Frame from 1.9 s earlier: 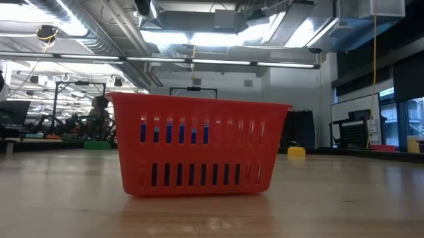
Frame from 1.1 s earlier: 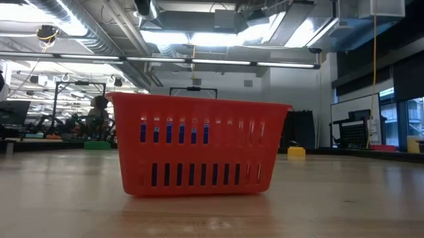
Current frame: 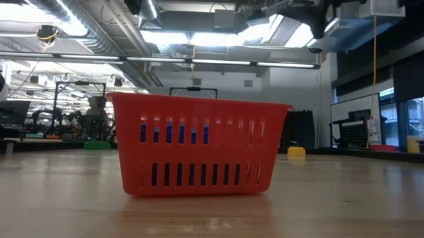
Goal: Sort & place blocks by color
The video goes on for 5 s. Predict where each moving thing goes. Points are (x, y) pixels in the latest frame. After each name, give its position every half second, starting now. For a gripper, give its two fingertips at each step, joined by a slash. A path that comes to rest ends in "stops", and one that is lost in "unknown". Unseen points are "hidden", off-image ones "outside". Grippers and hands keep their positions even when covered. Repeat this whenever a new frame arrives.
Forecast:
robot's left gripper: outside outside outside outside (166, 14)/(167, 9) (113, 92)/(124, 89) (95, 122)/(108, 124) (94, 132)/(107, 137) (96, 129)/(111, 134) (93, 133)/(101, 135) (99, 134)/(99, 134)
robot's right gripper: outside/(276, 11) outside outside/(269, 3) outside outside outside outside stops

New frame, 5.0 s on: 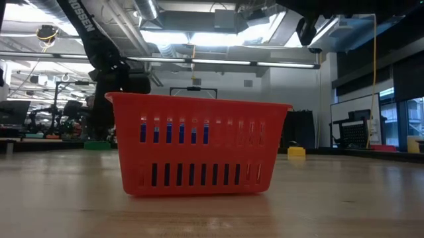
green block: (97, 145) (97, 146) (96, 147) (100, 148) (105, 149) (108, 149) (108, 149) (108, 149) (108, 149) (117, 134) (163, 58)
robot's left gripper: (99, 134)/(99, 134) (98, 141)/(98, 141) (89, 143)/(89, 143) (96, 142)/(96, 142) (122, 91)/(124, 92) (117, 82)/(123, 75) (117, 114)/(121, 112) (114, 139)/(116, 142) (106, 151)/(108, 155) (106, 150)/(106, 152) (165, 63)/(168, 56)

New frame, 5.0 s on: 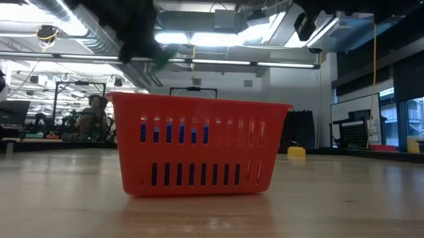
green block: (163, 58) hidden hidden hidden hidden hidden hidden (315, 12) (357, 28) (399, 44) hidden
robot's left gripper: (165, 63)/(168, 56) outside outside outside outside outside (203, 5)/outside (163, 2)/outside (159, 1)/outside (158, 4)/outside (158, 4)/outside
robot's right gripper: outside outside outside outside outside outside outside outside/(293, 2) outside outside outside

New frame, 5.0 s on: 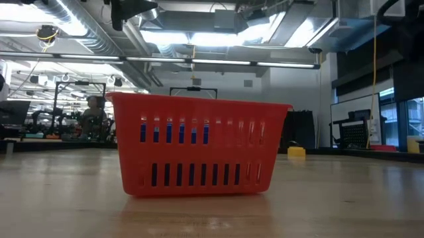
robot's left gripper: (158, 4)/outside (158, 5)/outside (158, 5)/outside (158, 5)/outside (158, 5)/outside (157, 5)/outside (158, 4)/outside outside (160, 1)/outside (175, 42)/(178, 27) (190, 125)/(185, 127)
robot's right gripper: outside outside outside outside outside outside (282, 12)/(284, 39) outside stops

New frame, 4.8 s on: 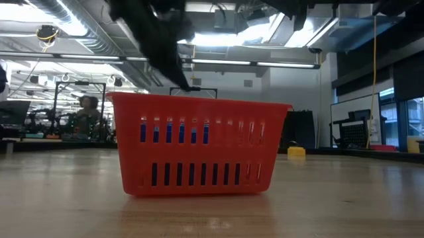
green block: hidden hidden hidden hidden hidden (204, 43) (198, 5) hidden hidden hidden hidden
robot's left gripper: (189, 91)/(187, 90) (196, 142)/(192, 144) (196, 147)/(193, 147) (193, 156)/(190, 158) (192, 142)/(191, 140) (208, 35)/(209, 27) (201, 8)/outside outside outside outside outside

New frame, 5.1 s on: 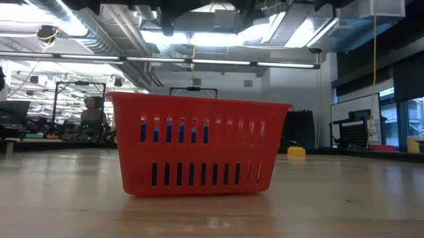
green block: hidden hidden hidden (245, 8) (271, 8) hidden hidden hidden hidden hidden hidden
robot's left gripper: outside outside (214, 5)/outside (176, 5)/outside (150, 1)/outside stops
robot's right gripper: outside outside outside outside/(240, 2) outside/(275, 7) outside/(275, 4) outside outside outside outside outside

